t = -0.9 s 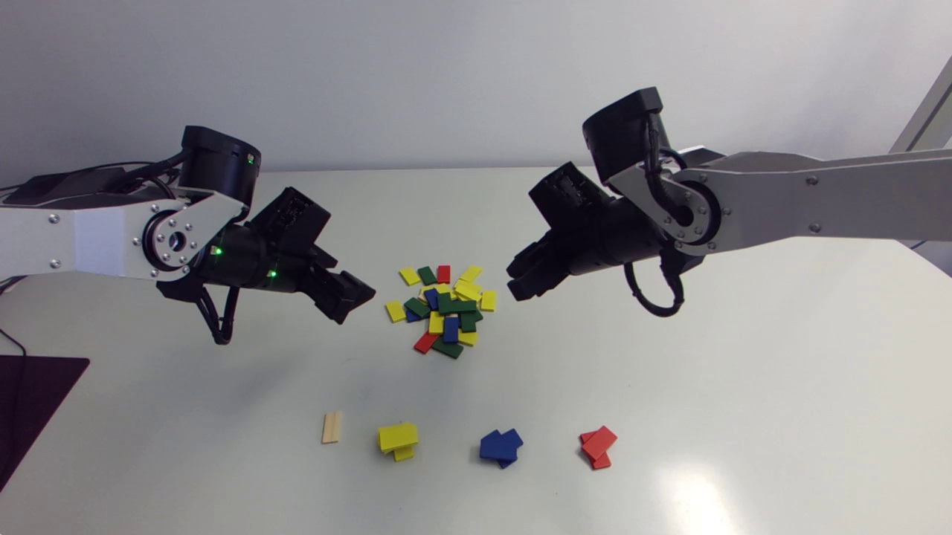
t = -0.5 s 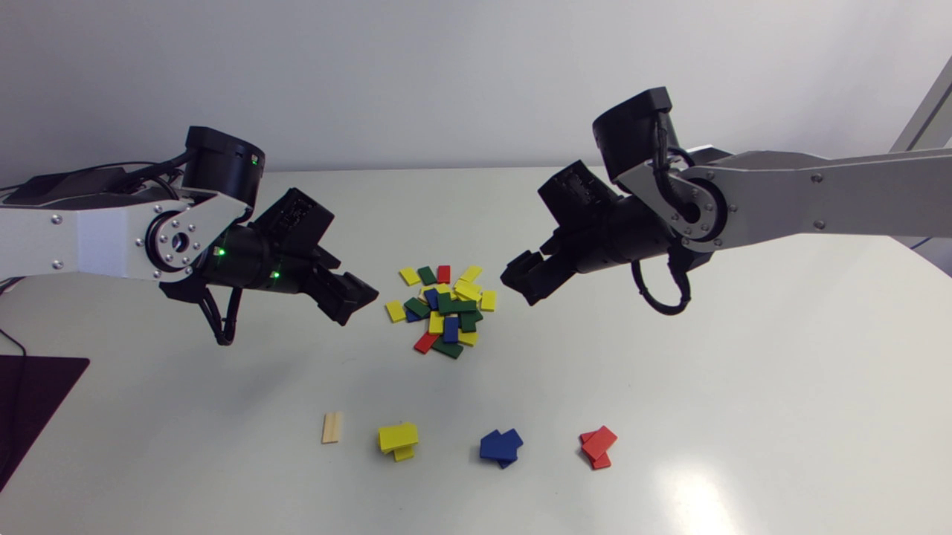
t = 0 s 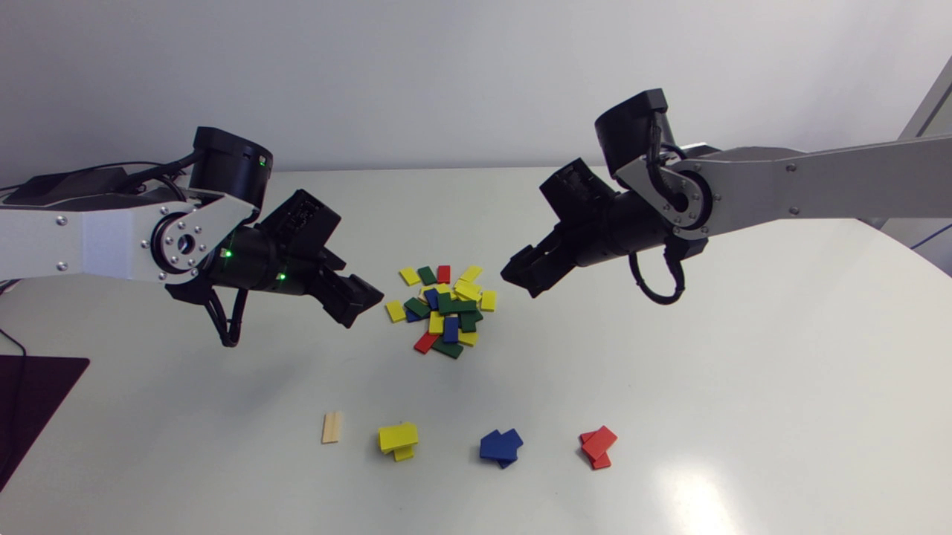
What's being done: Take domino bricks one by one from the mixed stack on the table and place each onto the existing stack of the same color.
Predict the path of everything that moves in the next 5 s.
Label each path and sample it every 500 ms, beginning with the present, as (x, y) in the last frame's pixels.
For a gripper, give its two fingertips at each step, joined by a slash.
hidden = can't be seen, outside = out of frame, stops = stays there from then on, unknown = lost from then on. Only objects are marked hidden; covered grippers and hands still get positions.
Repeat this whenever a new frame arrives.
robot's left gripper: (344, 270)/(384, 306) (351, 272)/(391, 309) (353, 273)/(393, 310) (354, 276)/(394, 313) (355, 279)/(395, 315) (355, 279)/(395, 315) (357, 284)/(396, 321) stops
robot's right gripper: (501, 281)/(541, 251) (496, 284)/(528, 255) (487, 298)/(512, 267) (483, 306)/(504, 273) (488, 319)/(503, 284) (482, 319)/(495, 285) (485, 324)/(495, 292) (490, 328)/(498, 296) (488, 325)/(496, 294) (490, 318)/(496, 294) (495, 316)/(497, 308)

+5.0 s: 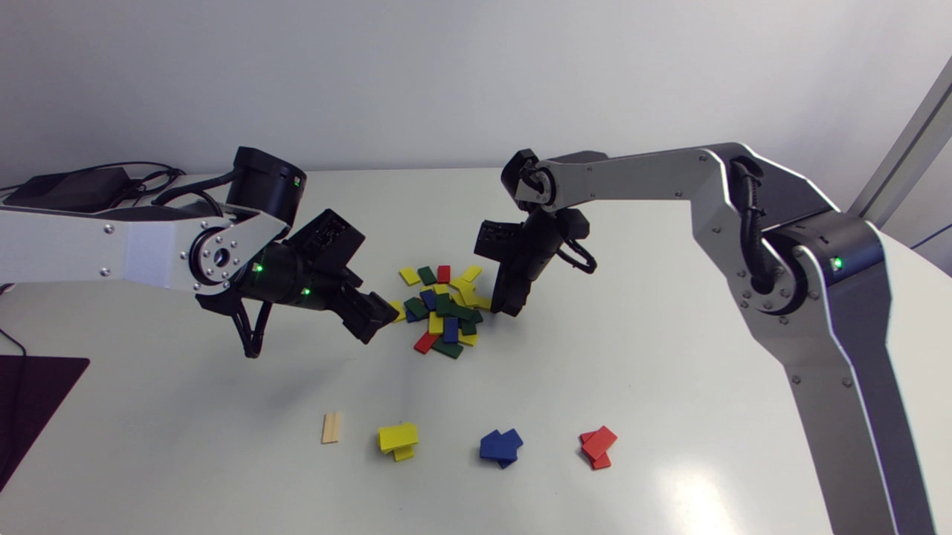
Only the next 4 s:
yellow domino brick: (480, 302) (500, 317) (509, 305) (465, 336) (427, 376) (397, 413) (390, 424) (394, 436) (393, 436)
robot's left gripper: (360, 287)/(399, 324) (365, 288)/(402, 326) (367, 289)/(405, 327) (361, 290)/(400, 330) (341, 294)/(382, 331) (328, 300)/(370, 336) stops
robot's right gripper: (495, 316)/(497, 308) (512, 328)/(514, 319) (521, 318)/(523, 309) (483, 352)/(483, 339) (444, 390)/(444, 376) (418, 425)/(417, 409) (409, 436)/(408, 420) (414, 447)/(413, 432) (414, 448)/(413, 433)

